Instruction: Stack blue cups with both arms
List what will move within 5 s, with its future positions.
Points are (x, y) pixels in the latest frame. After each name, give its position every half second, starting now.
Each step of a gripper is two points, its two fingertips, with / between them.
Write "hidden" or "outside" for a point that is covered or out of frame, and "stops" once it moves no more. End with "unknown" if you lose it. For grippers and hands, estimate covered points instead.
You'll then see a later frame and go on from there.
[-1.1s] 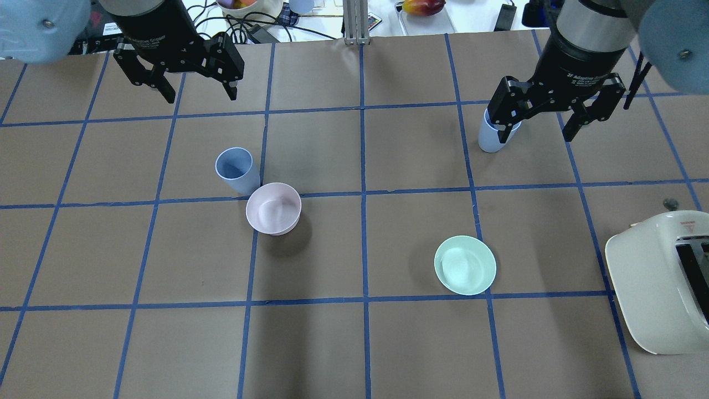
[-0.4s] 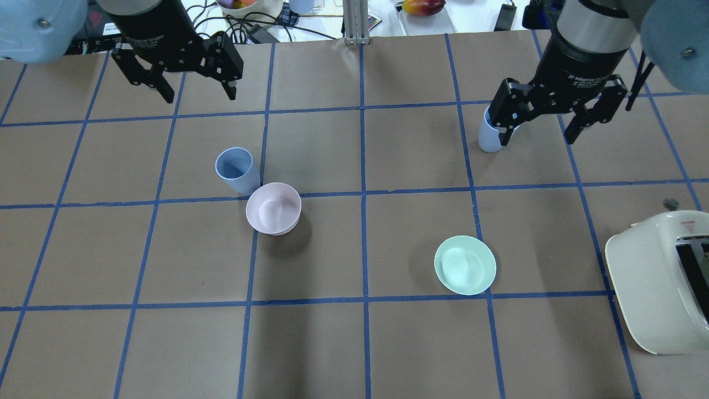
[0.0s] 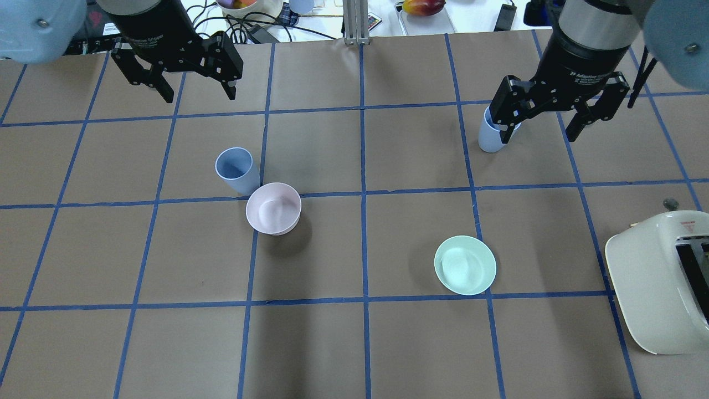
blue cup: (237, 171) (237, 171) (237, 171) (237, 171) (237, 171) (237, 171) (235, 169) (232, 163) (264, 145) (337, 168) (363, 182)
robot's left gripper: (174, 98)/(231, 95) (173, 98)/(230, 95) (180, 100)/(235, 97) (209, 126)/(256, 124) (228, 170)/(269, 168) (236, 177)/(269, 175) (246, 175)/(250, 175) (248, 154)/(250, 154) (292, 134)/(294, 134) (352, 163)/(354, 163) (379, 180)/(382, 180)
robot's right gripper: (505, 138)/(566, 137) (504, 134)/(565, 133) (505, 136)/(565, 134) (506, 136)/(566, 134) (511, 118)/(564, 119) (513, 90)/(557, 87) (508, 92)/(548, 90) (504, 107)/(544, 105) (501, 121)/(538, 120) (509, 128)/(525, 127) (517, 126)/(519, 126)

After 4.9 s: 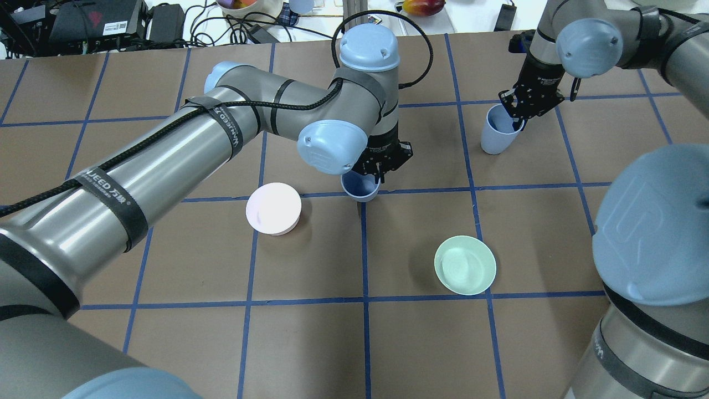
blue cup: (501, 129) (502, 121) (495, 110) (461, 106) (426, 116) (407, 130) (389, 145) (371, 160) (370, 164) stops
robot's left gripper: (377, 178)/(379, 178) (374, 180)/(386, 178) (339, 152)/(380, 144) (285, 137)/(337, 134) (209, 143)/(267, 135) (183, 119)/(241, 113) stops
robot's right gripper: (517, 127)/(519, 127) (517, 121)/(519, 121) (511, 109)/(513, 109) (478, 105)/(480, 105) (431, 122)/(434, 122) (398, 133)/(400, 133) (388, 145)/(390, 145) (391, 159)/(393, 159) (383, 154)/(397, 154) (385, 123)/(431, 125) (469, 96)/(522, 95)

